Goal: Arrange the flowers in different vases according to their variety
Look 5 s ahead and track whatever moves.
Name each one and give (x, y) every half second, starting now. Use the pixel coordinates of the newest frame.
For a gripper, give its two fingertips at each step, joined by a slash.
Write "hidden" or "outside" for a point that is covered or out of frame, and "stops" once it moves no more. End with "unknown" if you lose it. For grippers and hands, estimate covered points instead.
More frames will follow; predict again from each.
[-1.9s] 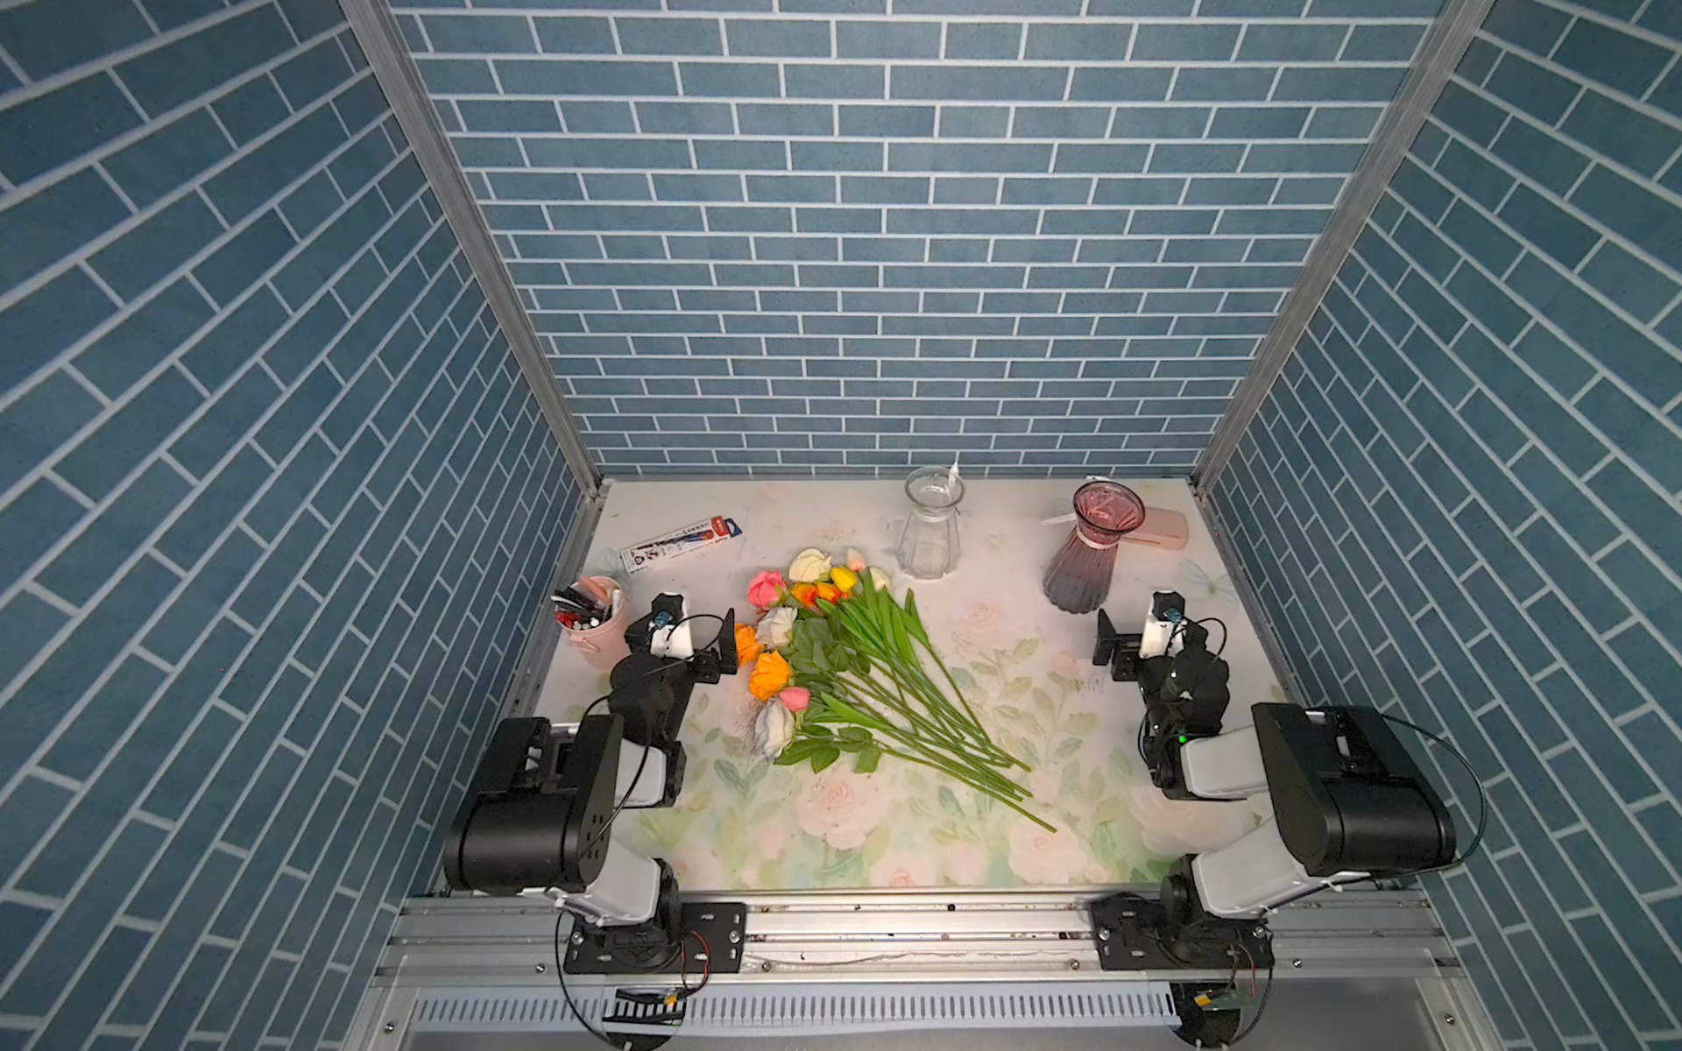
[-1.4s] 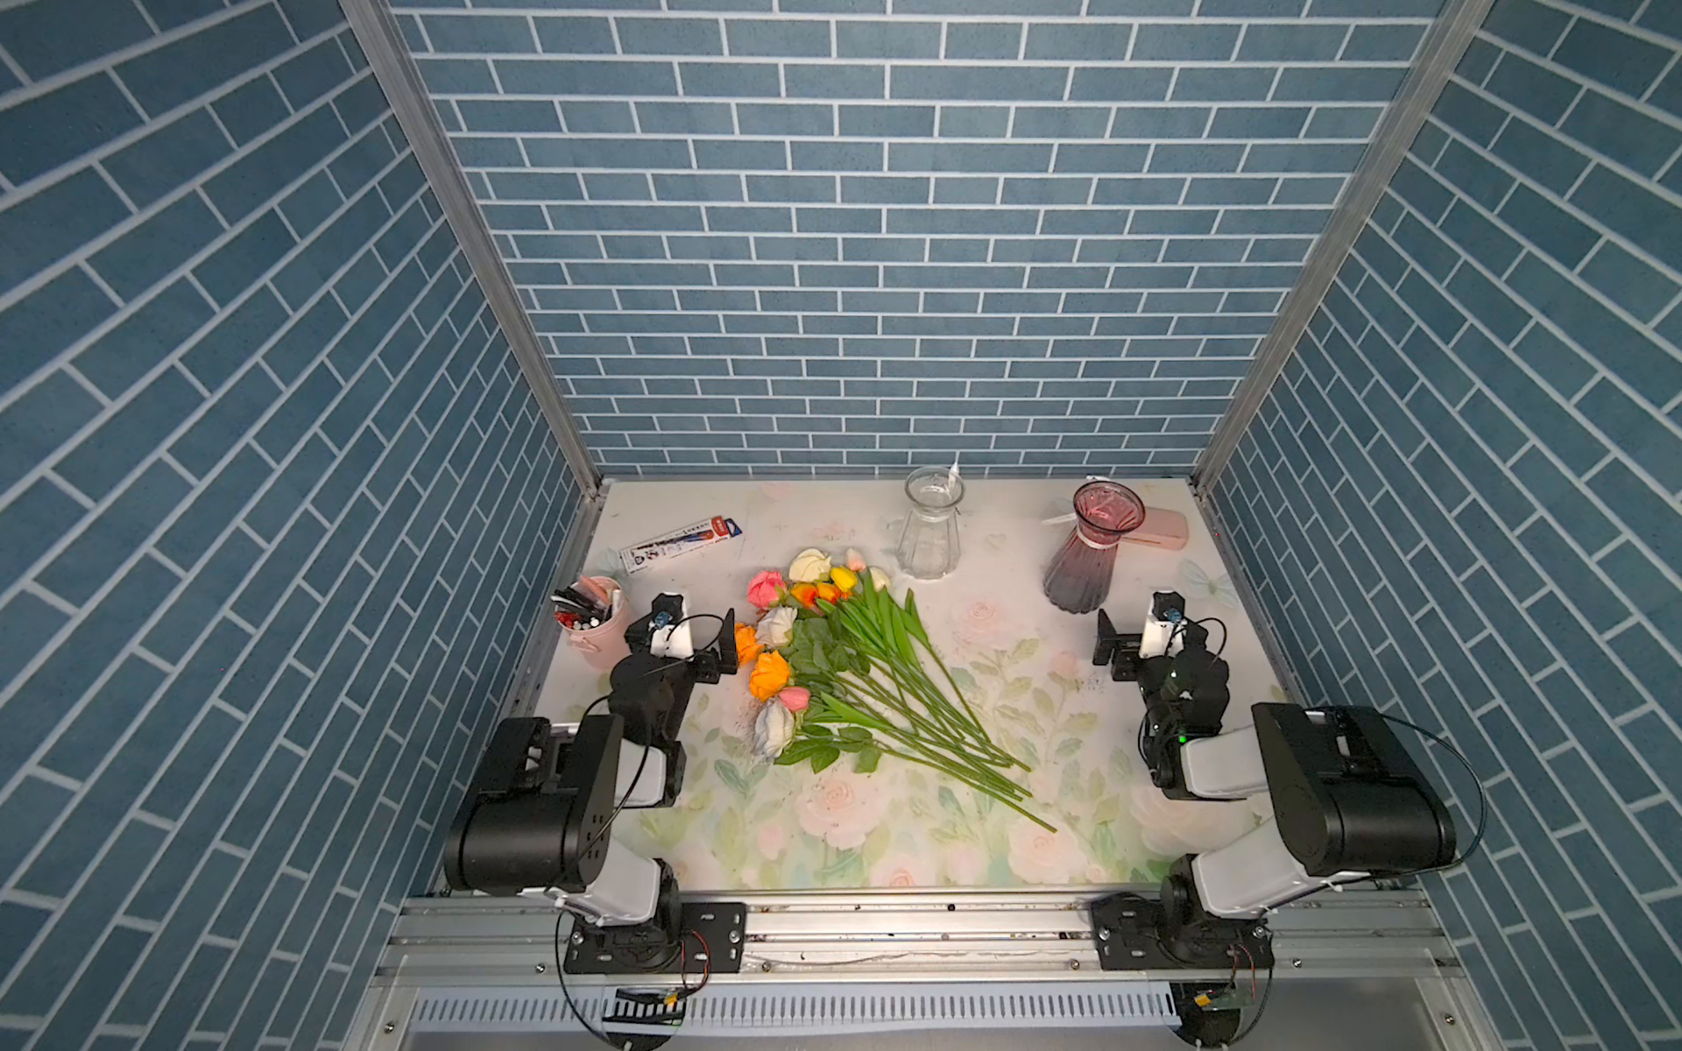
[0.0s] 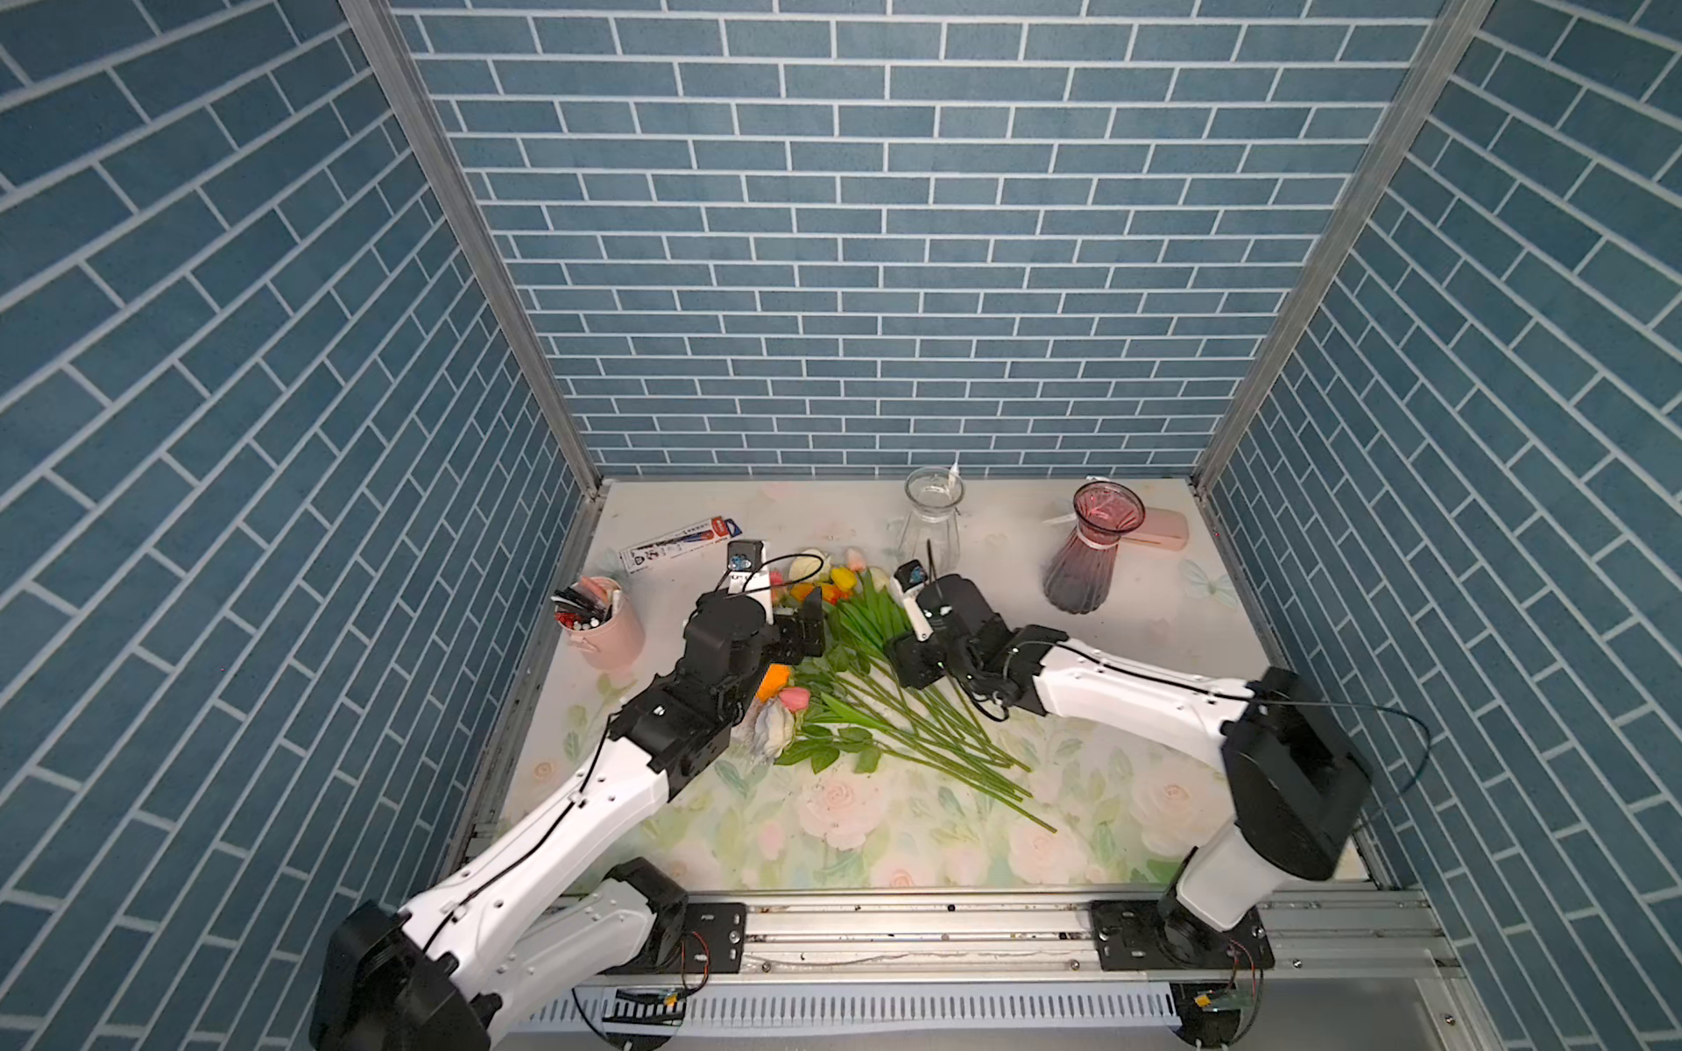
pale pink tulip: (907, 636) (907, 636) (907, 636) (907, 636) (928, 568) (954, 483) (962, 318) (929, 369) (913, 424) (925, 455) (957, 476)
robot's left gripper: (745, 586)/(817, 591) (761, 639)/(830, 643) (778, 643)/(845, 649) (781, 646)/(848, 653) (785, 650)/(852, 658) (810, 635)/(877, 652) stops
robot's right gripper: (886, 648)/(923, 628) (863, 658)/(886, 649) (877, 676)/(895, 669) (887, 680)/(899, 676) (898, 669)/(900, 668) (960, 555)/(962, 554) (952, 412)/(954, 411) (918, 423)/(919, 423) (921, 470)/(923, 469) stops

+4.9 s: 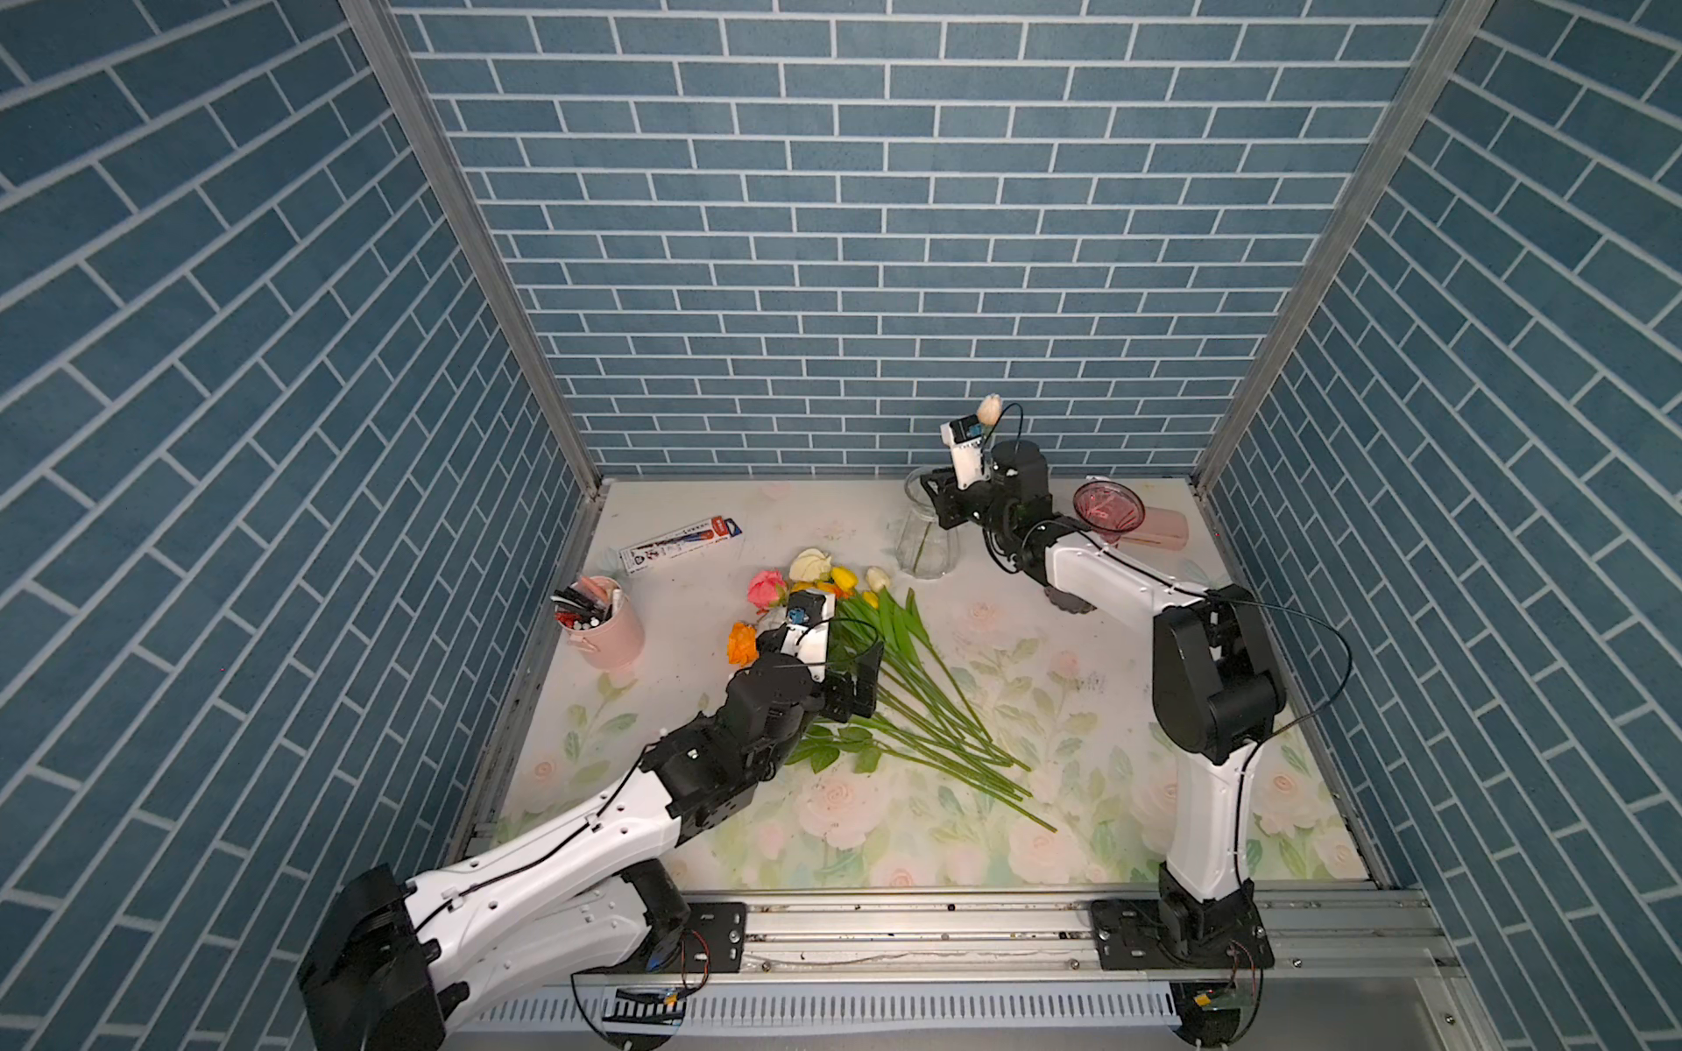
cream white tulip: (925, 652) (925, 652) (925, 652) (926, 651) (933, 642) (954, 590) (964, 428) (928, 344) (925, 397) (923, 450) (922, 468)
robot's left gripper: (811, 624)/(880, 645) (789, 615)/(862, 630) (789, 619)/(862, 635) (792, 620)/(864, 636) (793, 621)/(865, 637) (787, 616)/(861, 633) (780, 616)/(854, 634) stops
robot's right gripper: (920, 478)/(931, 474) (931, 574)/(942, 567) (945, 673)/(957, 668) (940, 669)/(953, 663) (930, 648)/(931, 648) (949, 600)/(951, 599) (968, 451)/(970, 451) (928, 372)/(929, 371) (925, 404)/(926, 404) (923, 443)/(934, 439) (933, 475)/(944, 469)

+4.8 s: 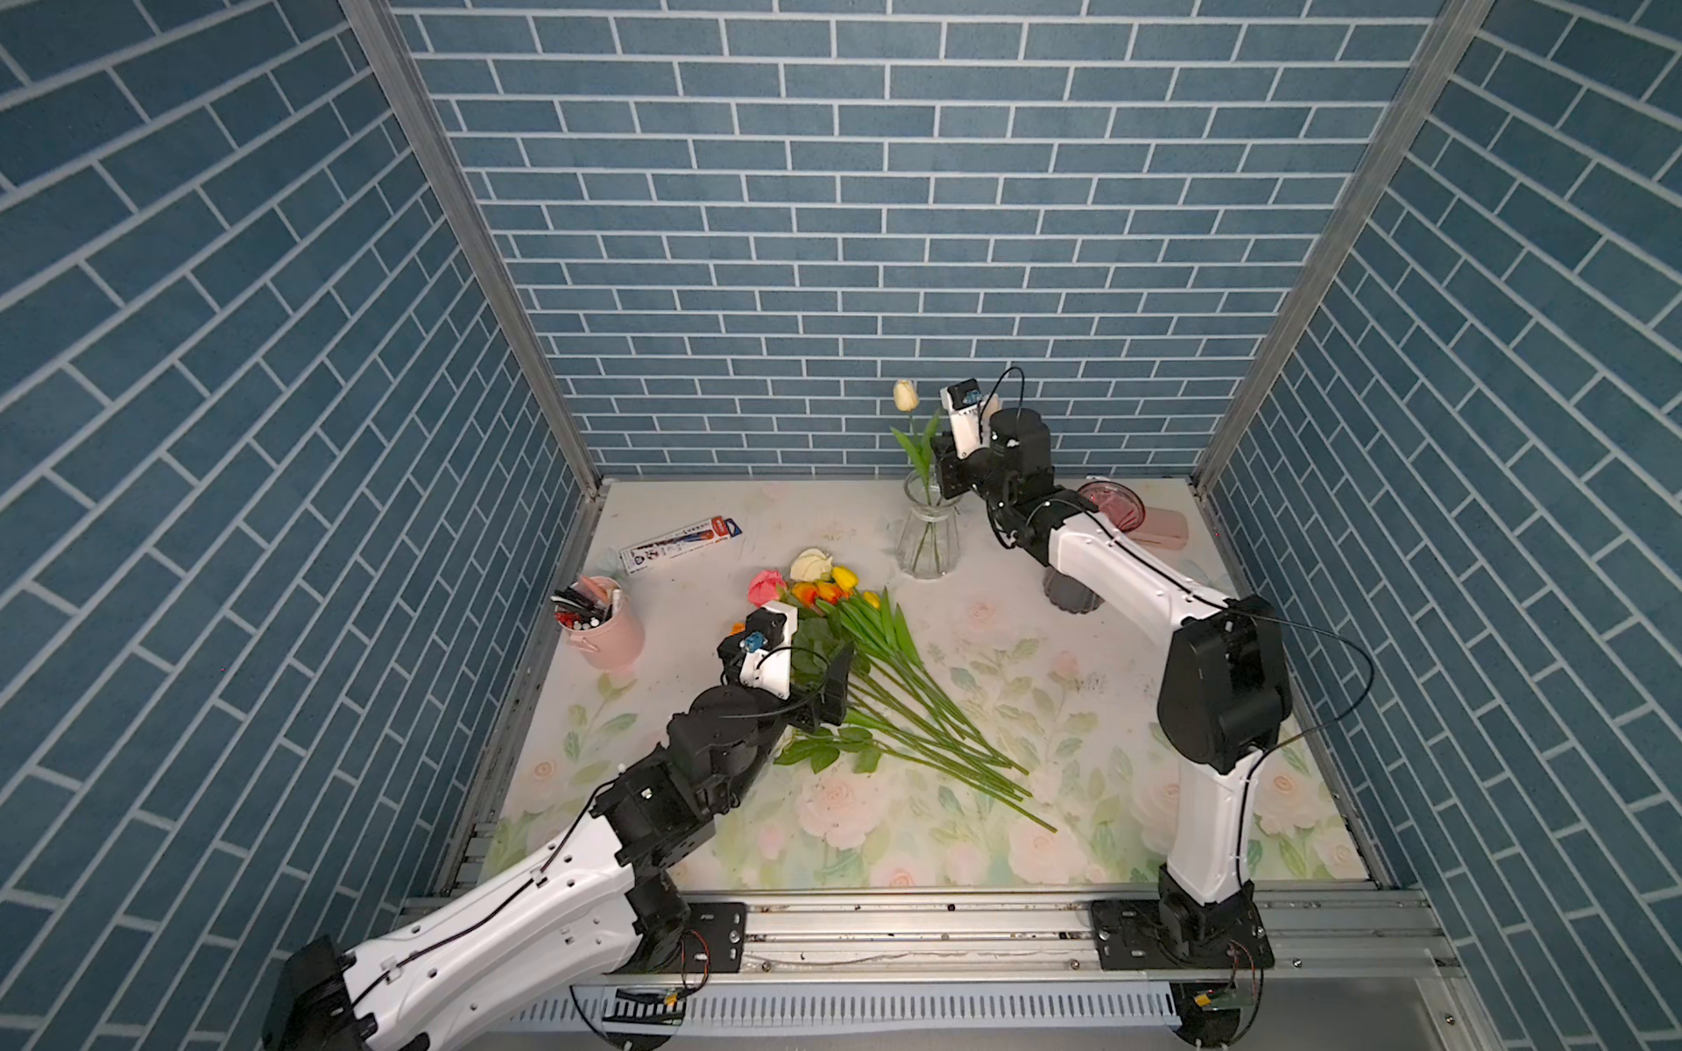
yellow tulip: (904, 649) (904, 649) (904, 649) (904, 649) (906, 649) (941, 547) (959, 415) (930, 391) (916, 427) (912, 453) (909, 465)
robot's right gripper: (930, 442)/(941, 437) (902, 611)/(910, 603) (922, 676)/(931, 670) (924, 677)/(933, 671) (925, 671)/(926, 671) (942, 571)/(944, 570) (967, 432)/(968, 432) (922, 395)/(923, 394) (915, 431)/(916, 430) (932, 457)/(941, 453) (915, 576)/(923, 569)

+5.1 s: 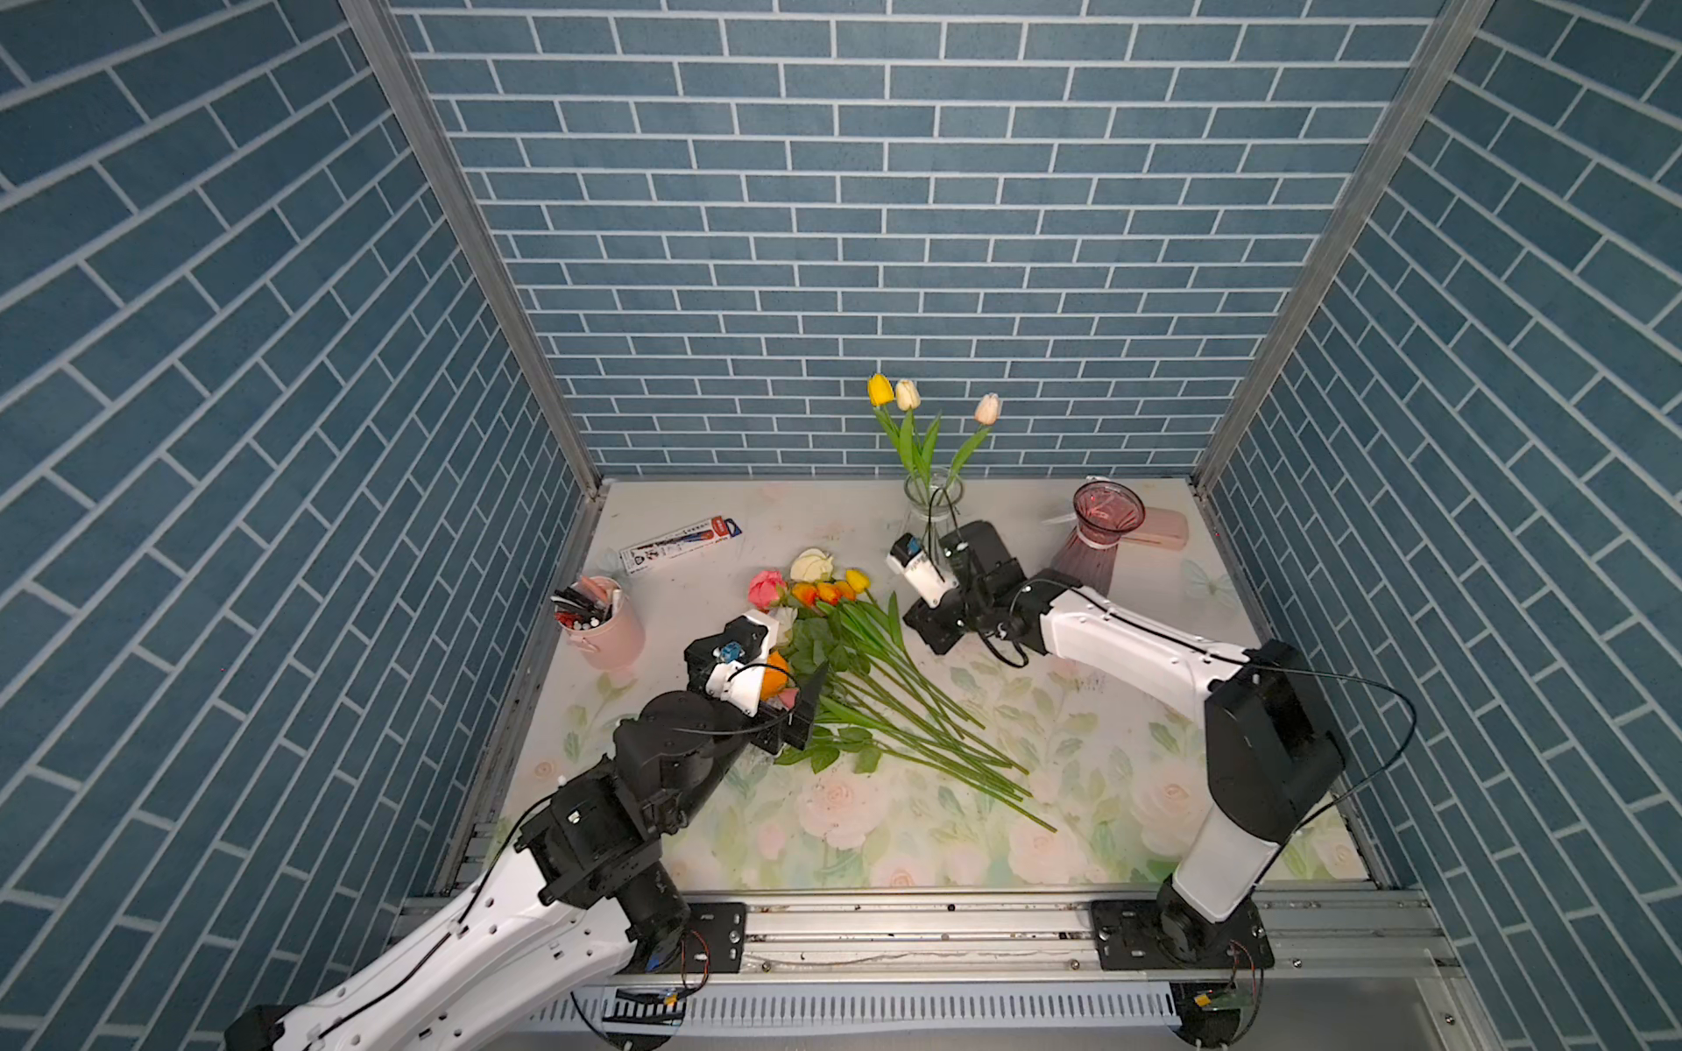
orange tulip: (896, 660) (896, 660) (896, 660) (898, 653) (907, 623) (967, 436) (941, 328) (922, 406) (923, 447) (926, 457) (928, 462)
robot's left gripper: (752, 628)/(826, 665) (749, 630)/(823, 665) (747, 630)/(822, 664) (746, 630)/(821, 664) (746, 629)/(821, 664) (753, 635)/(826, 673) (765, 649)/(833, 696) stops
robot's right gripper: (907, 622)/(915, 614) (899, 659)/(906, 653) (892, 656)/(899, 649) (891, 658)/(893, 656) (902, 623)/(904, 621) (962, 452)/(964, 451) (931, 351)/(934, 350) (920, 402)/(922, 401) (922, 448)/(929, 445) (946, 464)/(956, 459) (905, 626)/(919, 617)

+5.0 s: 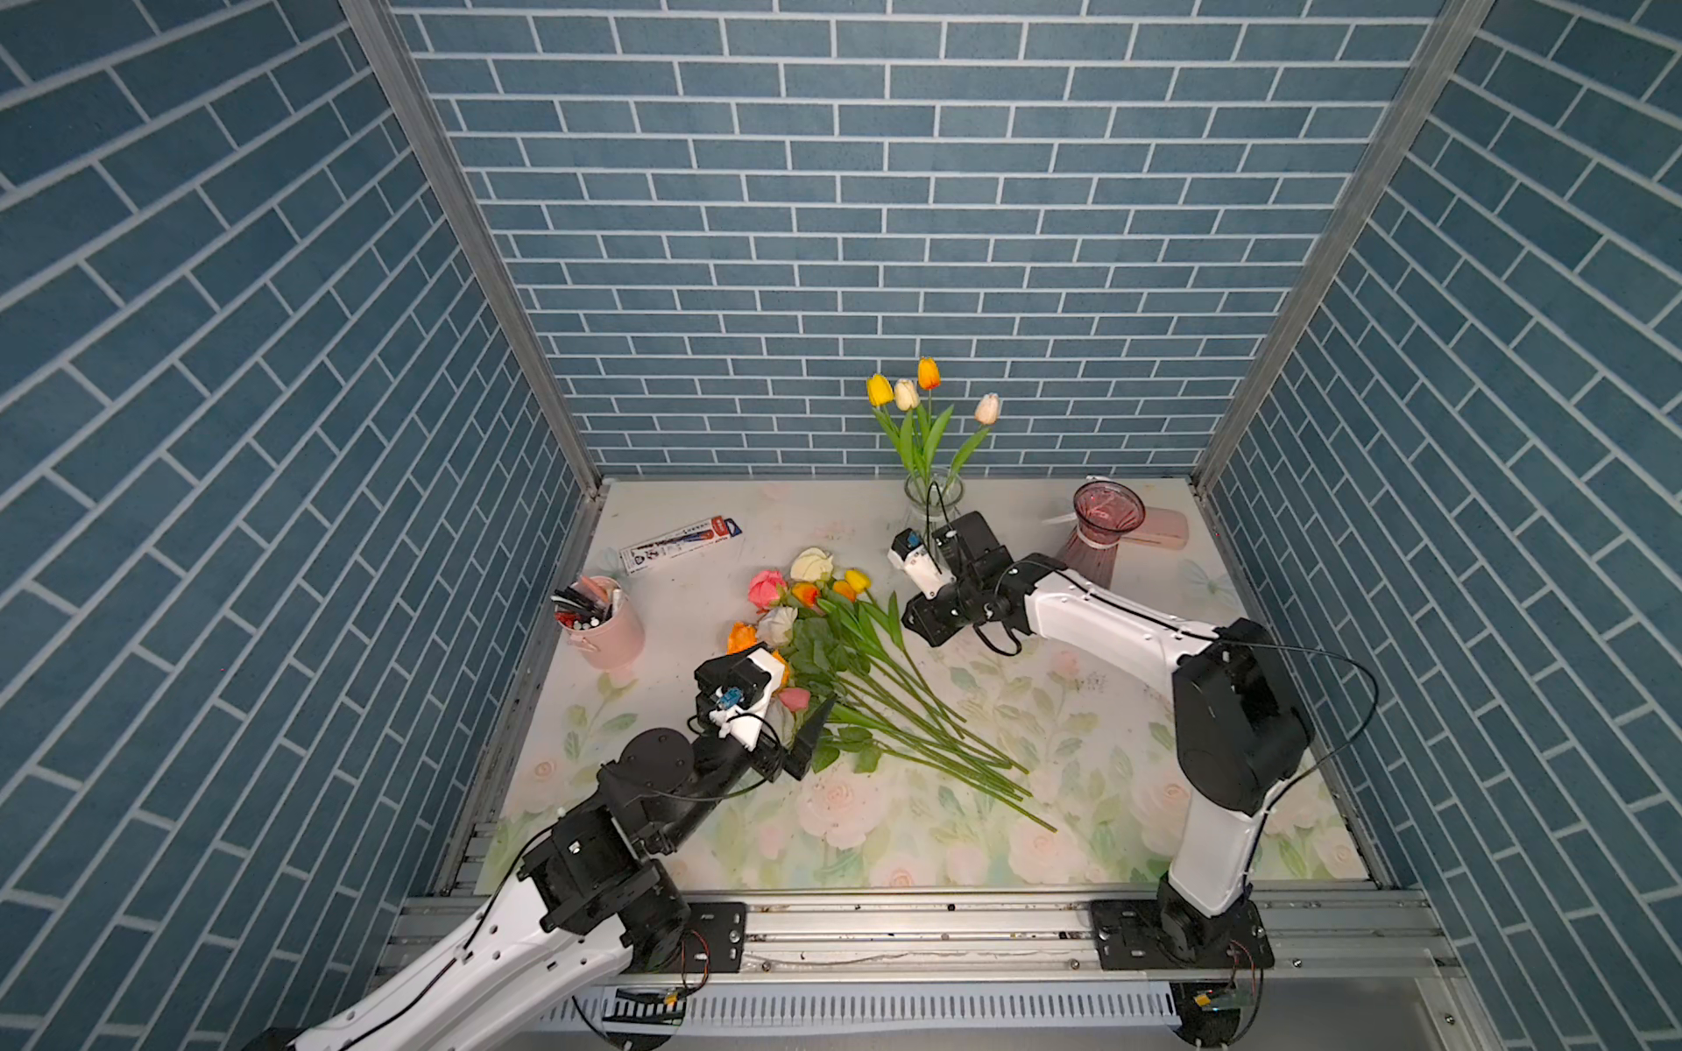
yellow tulip: (909, 649) (909, 649) (909, 649) (905, 645) (942, 627) (950, 524) (956, 392) (944, 370) (929, 427) (931, 463) (918, 485)
robot's right gripper: (906, 622)/(918, 613) (901, 646)/(917, 638) (890, 653)/(907, 644) (895, 639)/(897, 638) (945, 634)/(948, 633) (942, 517)/(945, 516) (949, 399)/(952, 398) (935, 372)/(938, 371) (932, 420)/(934, 419) (942, 464)/(953, 459) (948, 465)/(959, 459)

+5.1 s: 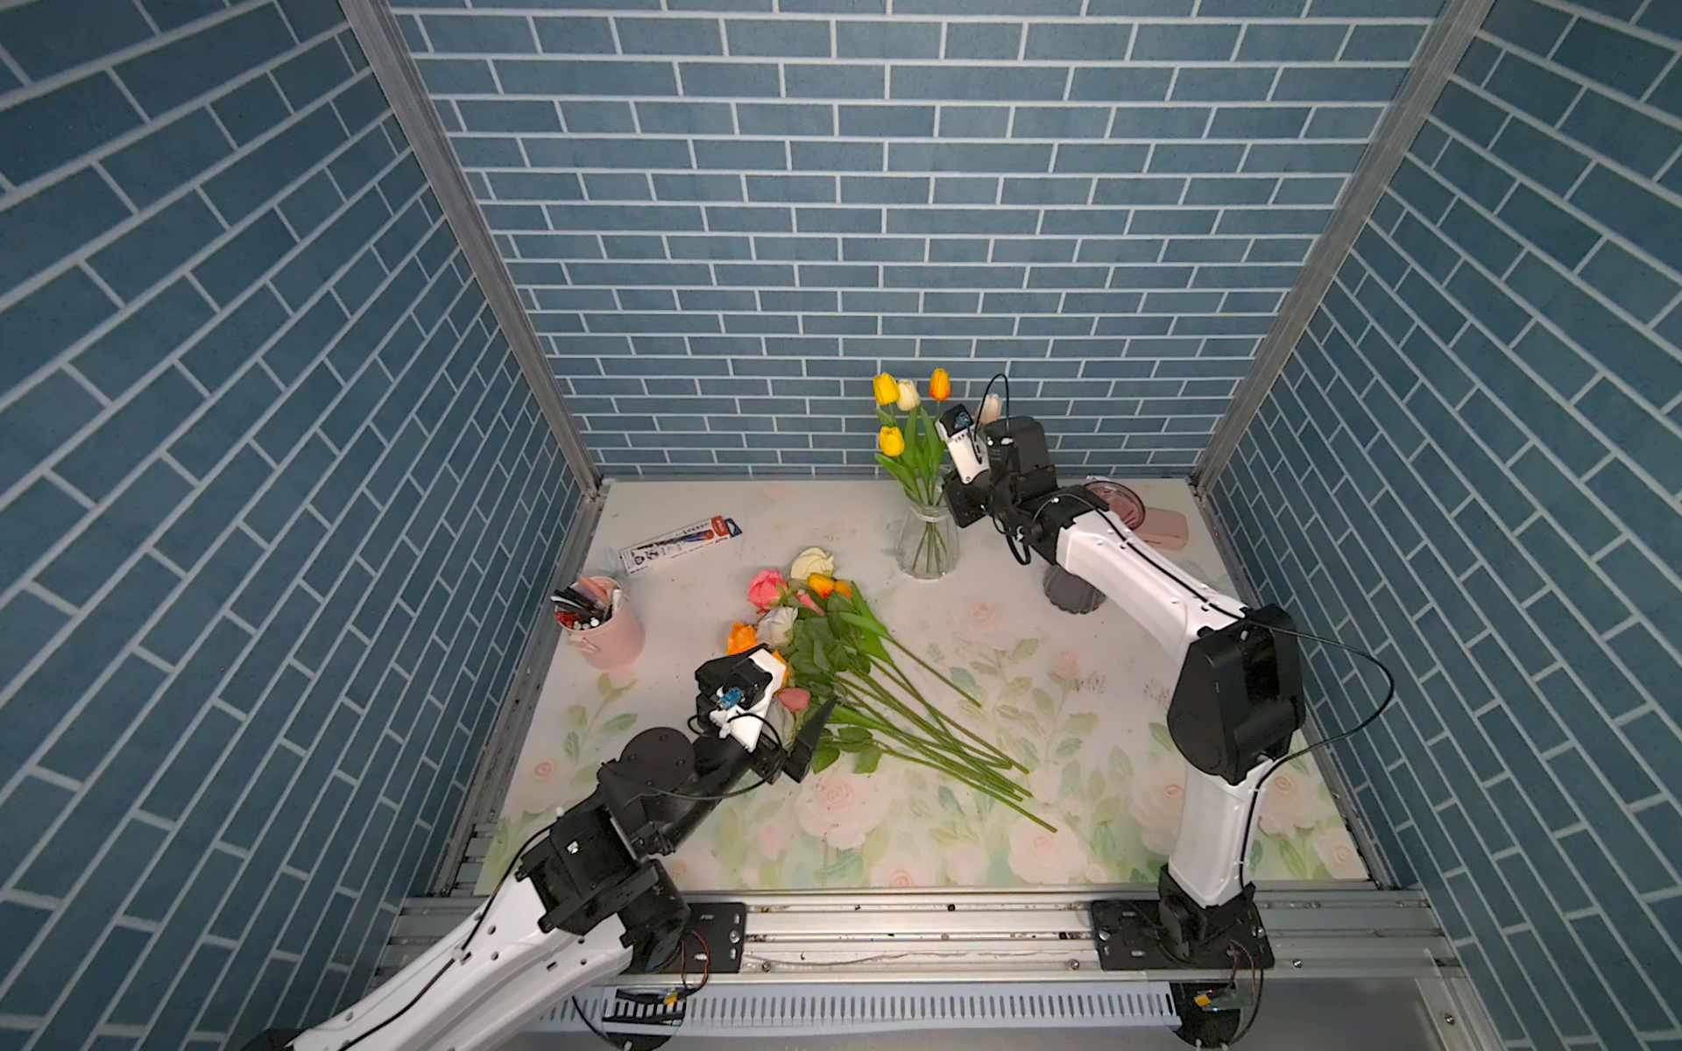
orange tulip: (891, 638) (891, 638) (891, 638) (893, 633) (915, 610) (940, 500) (965, 391) (941, 389) (936, 443) (933, 476) (933, 476)
robot's right gripper: (946, 479)/(957, 473) (935, 606)/(946, 595) (907, 670)/(921, 655) (904, 653)/(904, 653) (925, 631)/(926, 631) (974, 561)/(976, 560) (990, 382)/(992, 382) (931, 408)/(932, 408) (930, 453)/(933, 452) (931, 470)/(941, 466) (923, 575)/(931, 568)

